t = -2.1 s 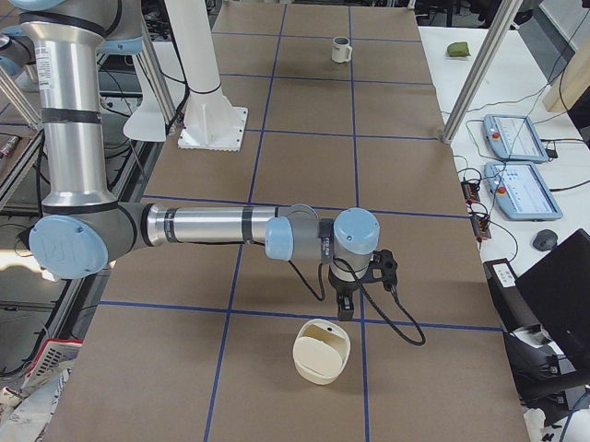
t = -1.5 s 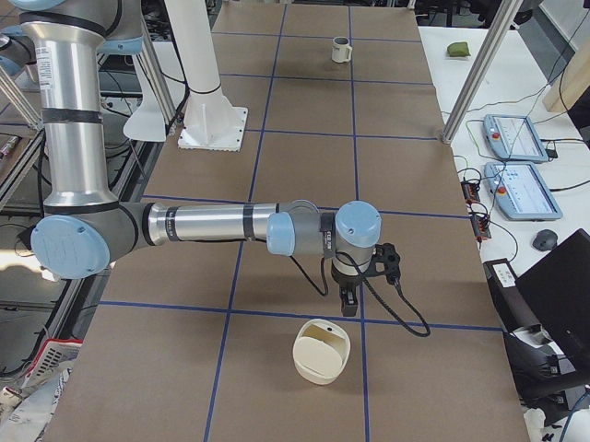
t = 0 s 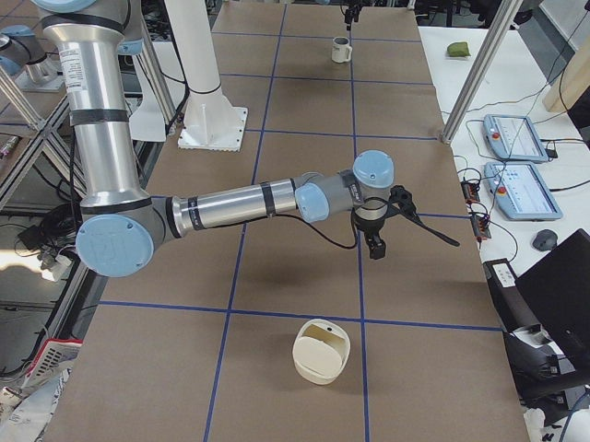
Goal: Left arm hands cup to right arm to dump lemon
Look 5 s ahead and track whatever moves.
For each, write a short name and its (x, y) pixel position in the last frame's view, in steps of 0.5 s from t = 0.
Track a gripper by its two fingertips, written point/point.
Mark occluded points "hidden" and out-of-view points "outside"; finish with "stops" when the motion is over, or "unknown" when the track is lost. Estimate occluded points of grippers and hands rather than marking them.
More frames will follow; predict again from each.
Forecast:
white mug: (341, 50) (341, 50) (341, 50) (341, 50) (342, 50) (345, 48) (351, 47) (359, 50) (367, 52) (367, 63) (365, 78)
robot's left gripper: (356, 23)/(349, 31) (352, 31)/(345, 39) (350, 33)/(344, 40) (349, 37)/(343, 44) (349, 41)/(344, 46) (347, 43)/(347, 43) (355, 32)/(355, 32) (363, 28)/(363, 28) (366, 39)/(367, 39) (365, 58)/(366, 58) (363, 71)/(363, 72)
robot's right gripper: (361, 230)/(373, 256) (371, 211)/(384, 236) (375, 195)/(387, 220) (378, 188)/(390, 212) (379, 186)/(392, 210) (379, 184)/(392, 208) (382, 177)/(396, 200) (387, 148)/(404, 166) (371, 120)/(385, 134) (353, 104)/(365, 115) (346, 97)/(357, 108)

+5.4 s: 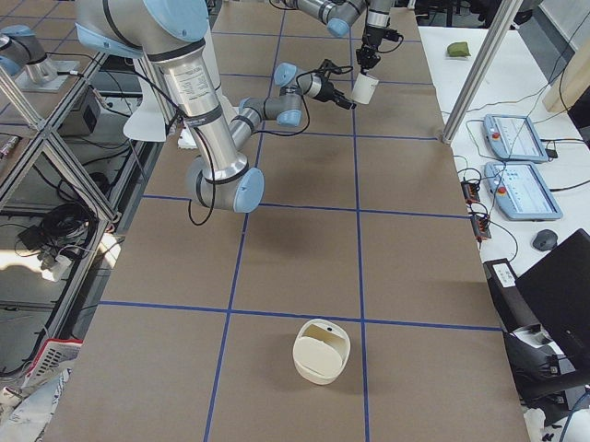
white mug: (364, 88) (361, 92) (358, 95) (356, 95) (353, 96) (351, 96) (350, 96) (350, 96) (349, 96) (351, 103) (361, 133)
robot's left gripper: (361, 80)/(361, 81) (358, 85)/(358, 85) (354, 88)/(354, 88) (351, 87)/(352, 88) (350, 88)/(350, 88) (348, 89)/(348, 89) (347, 88)/(347, 88) (346, 86)/(346, 87) (343, 84)/(346, 86) (345, 71)/(354, 75) (350, 65)/(361, 69)
robot's right gripper: (343, 97)/(355, 107) (342, 96)/(354, 105) (342, 96)/(354, 106) (342, 96)/(354, 106) (342, 96)/(354, 106) (342, 96)/(354, 106) (342, 96)/(354, 106) (343, 96)/(354, 106) (343, 96)/(354, 105) (344, 103)/(355, 112) (358, 134)/(366, 145)

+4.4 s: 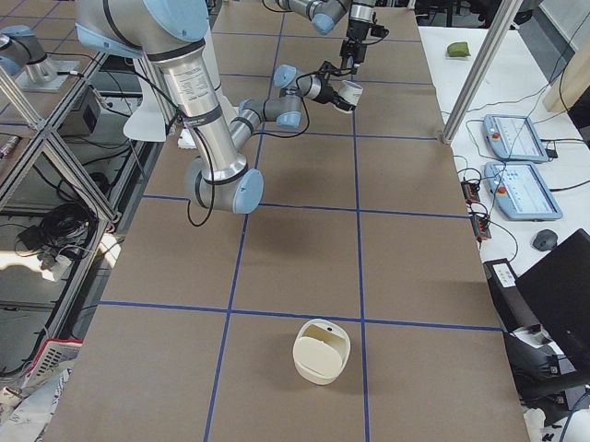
white mug: (348, 97) (359, 127) (363, 161) (358, 193) (352, 223) (346, 249) (340, 266) (333, 283) (329, 294) stops
yellow lemon slice: hidden hidden hidden hidden hidden (348, 249) hidden hidden hidden hidden (332, 316)
robot's left gripper: (343, 75)/(351, 79) (350, 65)/(361, 70) (351, 64)/(361, 68) (349, 60)/(353, 65) (344, 54)/(346, 61) stops
robot's right gripper: (344, 100)/(354, 109) (356, 128)/(364, 139) (359, 163)/(367, 179) (352, 191)/(360, 211) (348, 222)/(355, 246) (338, 244)/(342, 273) (326, 269)/(324, 299) (327, 275)/(319, 301) (336, 274)/(323, 291) (341, 280)/(325, 287) (349, 281)/(332, 280)

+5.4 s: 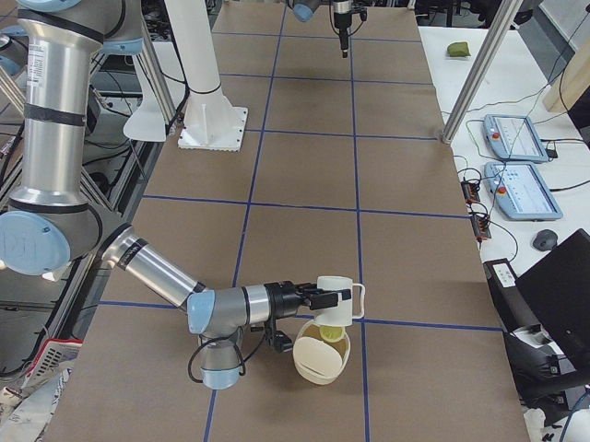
white mug: (336, 301) (333, 302) (331, 302) (334, 296) (337, 288) (357, 261) (380, 231) (415, 202) (408, 172) (393, 141) (381, 125)
robot's right gripper: (351, 293)/(335, 287) (347, 302)/(332, 294) (344, 298)/(329, 291) (348, 279)/(335, 288) (339, 265)/(332, 289) (340, 246)/(342, 277) (372, 218)/(378, 249) (405, 199)/(418, 225) (409, 181)/(424, 195) (389, 147)/(403, 154) (373, 126)/(384, 131)

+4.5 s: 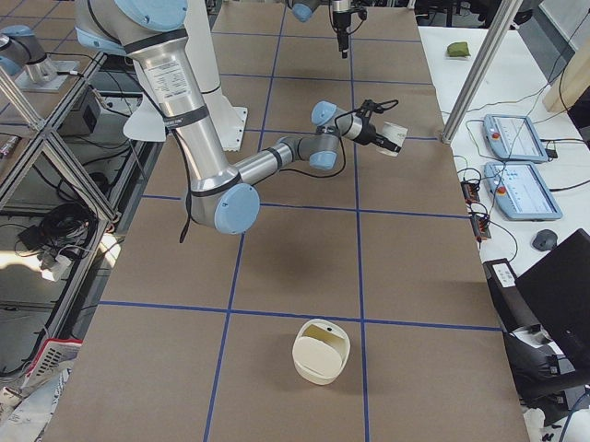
white mug: (392, 139) (380, 124) (368, 109) (358, 97) (355, 96) (352, 94) stops
robot's left gripper: (341, 53)/(344, 60) (344, 55)/(351, 59) (341, 65)/(351, 65) (342, 69)/(353, 68) (346, 73)/(357, 73) (347, 78)/(357, 78) (342, 83)/(350, 83) (340, 86)/(347, 87) (340, 88)/(345, 89) (339, 89)/(344, 90) (340, 91)/(341, 91)
robot's right gripper: (388, 145)/(401, 152) (372, 125)/(383, 130) (360, 110)/(370, 113) (355, 102)/(364, 105) (351, 102)/(359, 104) (349, 100)/(357, 102) stops

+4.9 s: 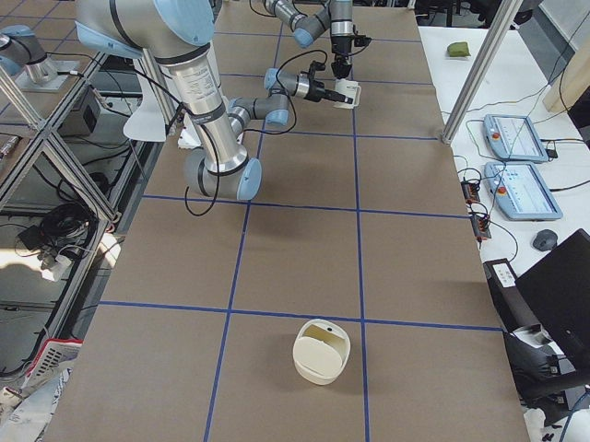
white mug: (347, 94) (355, 85) (363, 76) (370, 64) (378, 52) (367, 42) (344, 34) (334, 41) (324, 49) stops
robot's left gripper: (340, 91)/(341, 91) (341, 89)/(341, 89) (357, 73)/(358, 73) (379, 54)/(379, 54) (382, 44)/(383, 44) (366, 33)/(366, 33) (342, 24)/(342, 25) (327, 38)/(327, 38) (322, 41)/(322, 42) (323, 32)/(323, 42) (338, 12)/(336, 22)
robot's right gripper: (345, 100)/(353, 102) (343, 100)/(352, 102) (343, 99)/(352, 102) (354, 95)/(364, 101) (377, 111)/(391, 122) (383, 136)/(398, 154) (376, 153)/(386, 178) (360, 170)/(367, 196) (353, 184)/(359, 210) (352, 203)/(360, 228) (343, 227)/(354, 254)

